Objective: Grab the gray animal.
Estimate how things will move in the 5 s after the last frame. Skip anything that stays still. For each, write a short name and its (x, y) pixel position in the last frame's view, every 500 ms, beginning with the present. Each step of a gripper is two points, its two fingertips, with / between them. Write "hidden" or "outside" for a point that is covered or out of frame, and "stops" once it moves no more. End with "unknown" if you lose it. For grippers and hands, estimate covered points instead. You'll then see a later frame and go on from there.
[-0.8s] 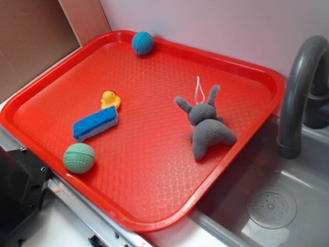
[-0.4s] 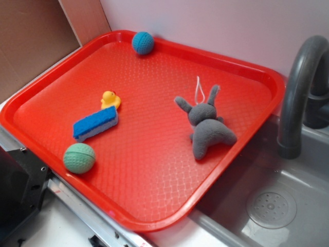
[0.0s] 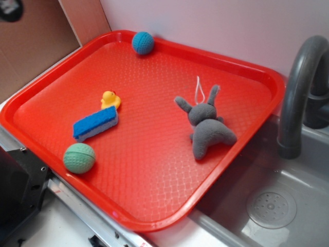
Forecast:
gray plush bunny: (207, 126) (207, 126) (207, 126) (207, 126) (207, 126) (207, 126) (206, 125) (205, 125) (173, 94) (133, 58) (95, 37)
robot's right gripper: outside/(14, 20) (56, 46)/(105, 34) (140, 85)/(189, 70) (165, 102)/(213, 89) (173, 112)/(220, 99) (181, 126)/(227, 115) (190, 138)/(230, 130) (195, 138)/(226, 131) (175, 108)/(207, 103) (132, 58)/(160, 57) (106, 39)/(132, 43)

